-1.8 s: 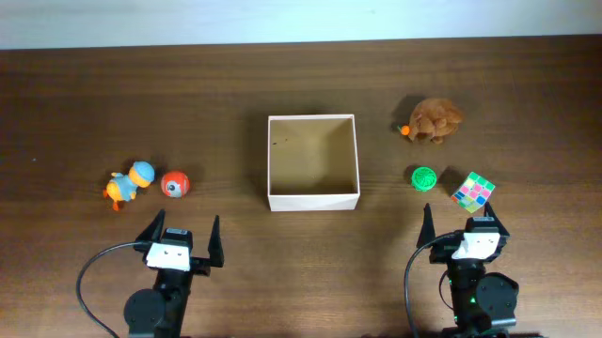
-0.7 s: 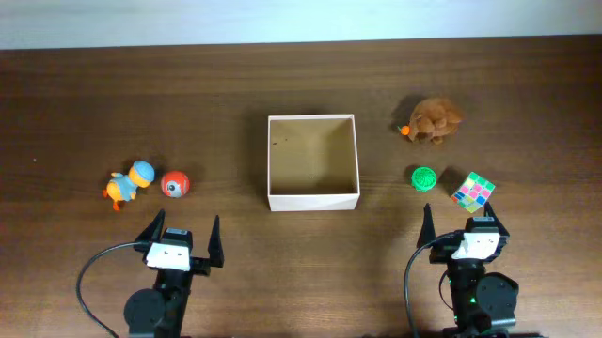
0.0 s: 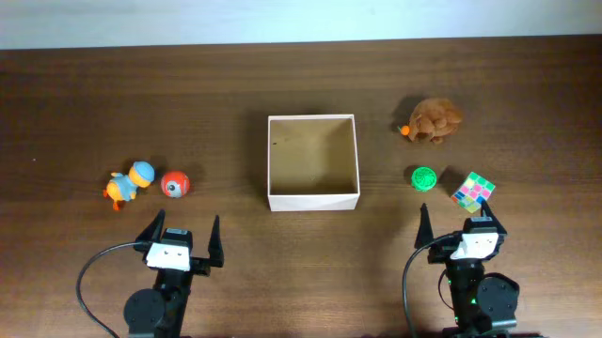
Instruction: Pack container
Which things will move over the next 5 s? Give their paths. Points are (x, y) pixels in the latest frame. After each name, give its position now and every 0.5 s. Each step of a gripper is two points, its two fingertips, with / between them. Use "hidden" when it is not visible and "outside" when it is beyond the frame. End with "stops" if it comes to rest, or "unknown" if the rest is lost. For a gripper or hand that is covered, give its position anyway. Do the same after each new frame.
robot's right gripper: (425, 205)/(477, 202) (435, 203)/(489, 200) (448, 193)/(505, 194) (426, 162)/(479, 160) (419, 171)/(464, 190) (462, 170)/(497, 203) (471, 164)/(503, 198) (461, 172)/(493, 203) (459, 178)/(487, 205) (458, 181)/(476, 197) (459, 183)/(475, 197)

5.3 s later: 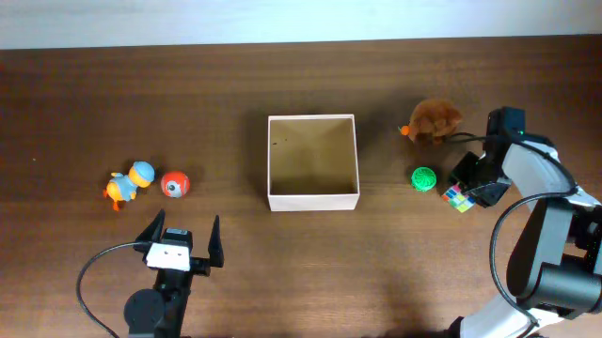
multicolored puzzle cube: (463, 192) (461, 171) (420, 123) (311, 149) hidden hidden hidden hidden hidden hidden hidden
robot's right gripper: (452, 184)/(470, 198) (449, 156)/(468, 168) (410, 120)/(426, 122) (305, 150)/(324, 140) (309, 154)/(330, 149) (325, 133)/(348, 132) (325, 143)/(346, 142) (318, 141)/(351, 139) (316, 147)/(321, 146) (303, 149)/(308, 148) (311, 145)/(317, 144)

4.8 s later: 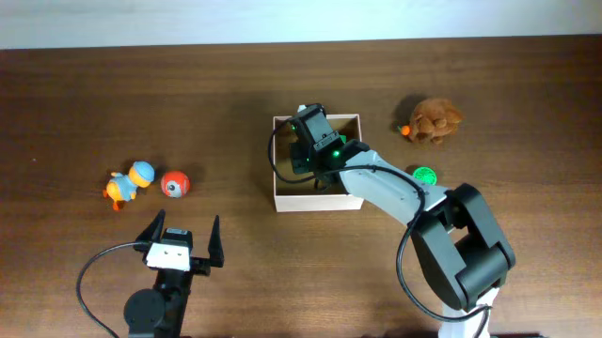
robot's right gripper: (304, 148)/(309, 147) (320, 143)/(326, 142) (317, 139)/(325, 137) (318, 144)/(326, 142) (311, 170)/(320, 166) (327, 166)/(336, 163) (335, 158)/(345, 156) (324, 164)/(334, 161) (310, 155)/(320, 151) (316, 152)/(326, 148) (321, 152)/(330, 147)

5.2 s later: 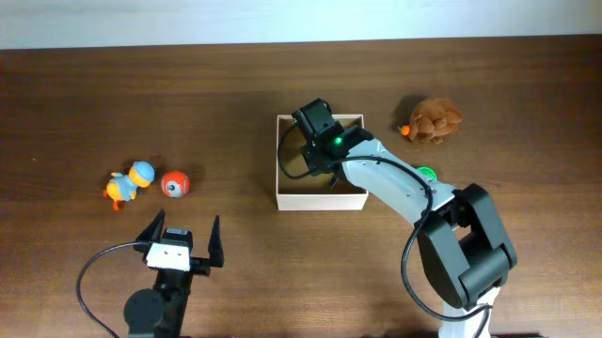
robot's right gripper: (322, 151)/(332, 147) (325, 150)/(334, 146) (322, 151)/(332, 145) (315, 151)/(327, 144) (317, 152)/(329, 146) (292, 155)/(318, 139) (356, 96)/(398, 87) (428, 79)/(466, 87) (421, 112)/(449, 118) (428, 116)/(449, 125) (423, 116)/(438, 124)

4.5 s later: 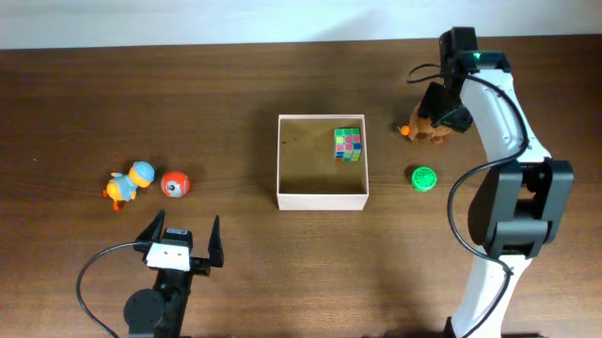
brown plush animal: (434, 120) (433, 120) (432, 119) (432, 119) (432, 119) (433, 120) (433, 120) (433, 120) (433, 120) (434, 129) (436, 138)
robot's right gripper: (428, 116)/(449, 125) (423, 116)/(438, 124) (425, 114)/(435, 120) (431, 117)/(431, 117) (433, 114)/(433, 114) (441, 110)/(441, 110) (436, 106)/(451, 114) (431, 114)/(443, 121) (434, 120)/(436, 121) (435, 120)/(435, 120) (444, 102)/(444, 102)

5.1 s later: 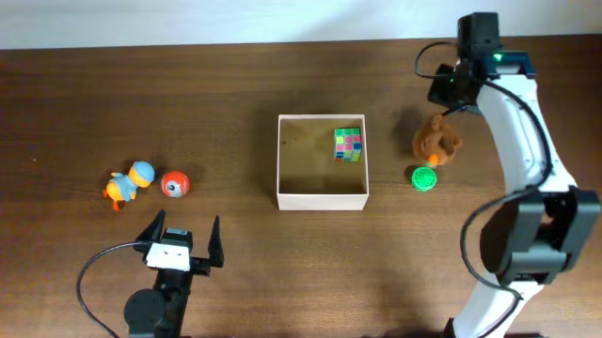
brown plush animal: (436, 140) (441, 149) (446, 157) (446, 160) (447, 159) (447, 158) (447, 158) (446, 158) (445, 159) (445, 159) (443, 136)
robot's right gripper: (447, 97)/(447, 97) (443, 107)/(450, 108) (440, 125)/(470, 133) (436, 149)/(463, 156) (452, 152)/(452, 152) (453, 137)/(453, 137) (443, 124)/(470, 131) (428, 145)/(466, 154) (436, 151)/(453, 155) (443, 152)/(445, 153) (444, 136)/(446, 137)

